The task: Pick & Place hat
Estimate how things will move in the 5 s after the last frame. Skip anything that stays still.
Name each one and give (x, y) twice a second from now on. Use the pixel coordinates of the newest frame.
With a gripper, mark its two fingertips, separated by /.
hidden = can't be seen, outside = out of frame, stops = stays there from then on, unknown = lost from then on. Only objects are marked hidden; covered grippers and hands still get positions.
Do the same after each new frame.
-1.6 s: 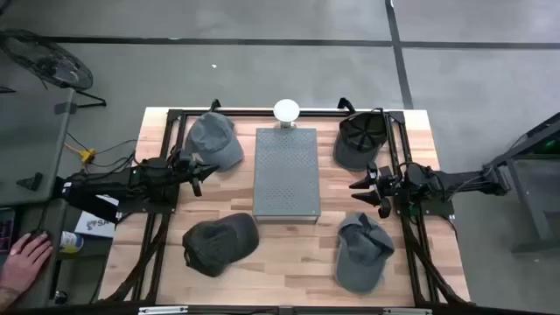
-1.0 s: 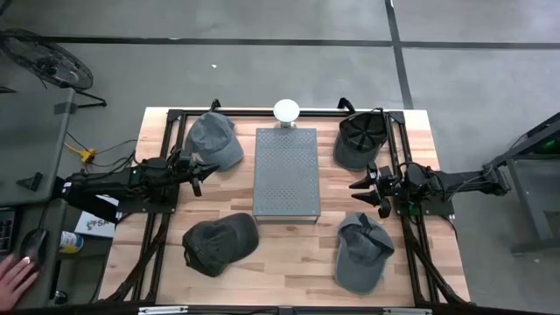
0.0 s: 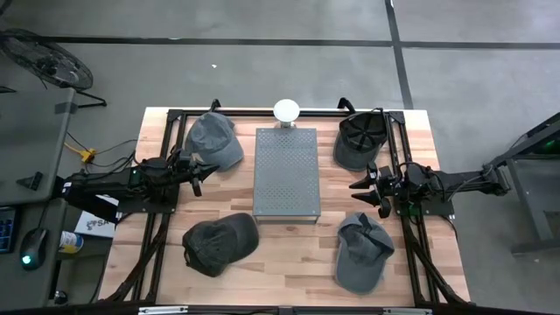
robot's right gripper: (351, 195)/(349, 188) (351, 195)/(349, 188) (351, 195)/(349, 188) (351, 195)/(349, 188) (351, 195)/(349, 188) (351, 188)/(349, 180) (357, 166)/(356, 162) (364, 133)/(369, 129) (382, 114)/(392, 113) (390, 127)/(400, 129) (383, 146)/(392, 147)

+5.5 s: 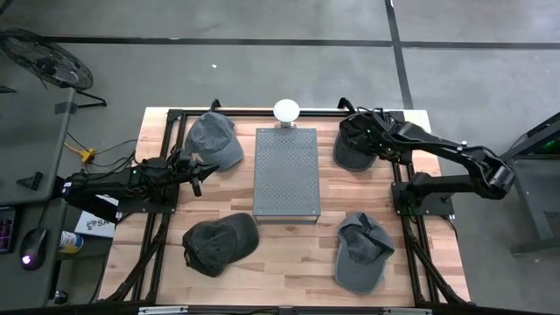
black baseball cap: (360, 141) (360, 141) (359, 141) (357, 135) (367, 108) (385, 73) (360, 90) (324, 116) (300, 132) (291, 137) (285, 139)
robot's right gripper: (370, 152)/(383, 156) (366, 152)/(378, 157) (367, 152)/(372, 153) (368, 146)/(369, 146) (384, 115)/(384, 115) (407, 97)/(407, 97) (387, 112)/(387, 111) (343, 128)/(344, 128) (316, 137)/(316, 137) (307, 138)/(307, 138) (304, 137)/(304, 136)

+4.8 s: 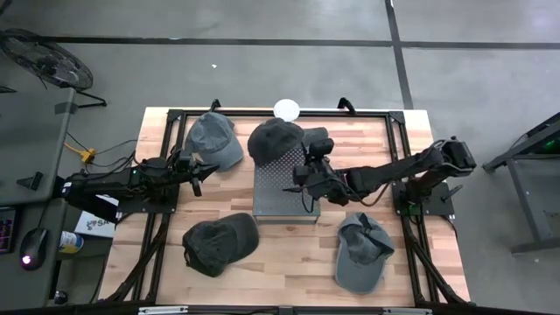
robot's right gripper: (302, 141)/(302, 140) (302, 139)/(302, 139) (302, 148)/(303, 145) (301, 150)/(302, 147) (297, 159)/(299, 151) (292, 175)/(294, 164) (296, 160)/(304, 151) (290, 149)/(295, 138) (278, 137)/(280, 126) (276, 136)/(276, 124) (272, 137)/(273, 123)

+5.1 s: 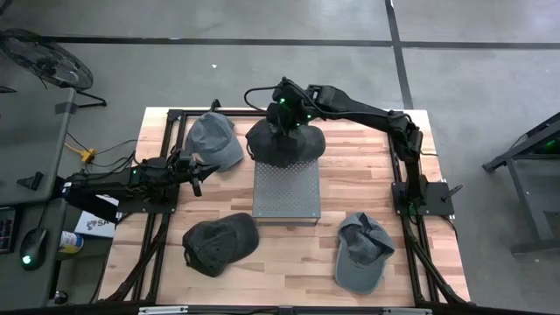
robot's right gripper: (272, 138)/(273, 124) (273, 139)/(274, 127) (274, 140)/(274, 131) (273, 136)/(273, 136) (275, 132)/(275, 130) (270, 141)/(273, 124) (269, 143)/(275, 128) (270, 147)/(275, 135) (273, 144)/(273, 143) (272, 141)/(272, 141) (290, 147)/(291, 138)

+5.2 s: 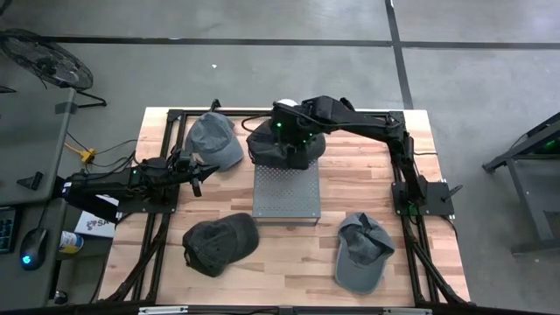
robot's right gripper: (291, 153)/(293, 140) (290, 153)/(295, 141) (288, 155)/(293, 145) (291, 150)/(291, 150) (293, 150)/(293, 150) (287, 158)/(287, 158) (285, 161)/(285, 161) (284, 163)/(286, 160) (287, 163)/(291, 154) (307, 172)/(310, 162) (310, 190)/(313, 180)

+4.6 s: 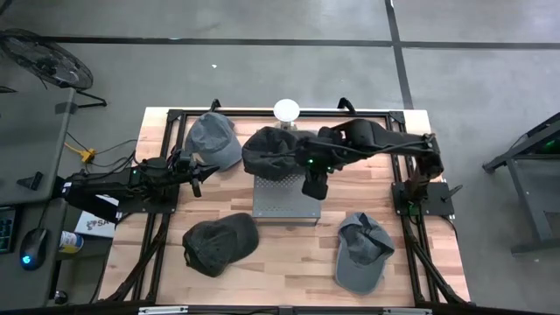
blue-gray baseball cap: (363, 252) (363, 252) (363, 252) (363, 252) (363, 252) (363, 252) (360, 254) (351, 262) (342, 269) (325, 261) (308, 242)
robot's right gripper: (308, 175)/(312, 164) (312, 195)/(315, 184) (335, 213)/(341, 204) (353, 232)/(356, 223) (352, 236)/(351, 226) (347, 258)/(339, 250) (342, 260)/(334, 253) (343, 262)/(338, 257) (332, 263)/(332, 262) (323, 253)/(322, 253) (316, 230)/(316, 230)

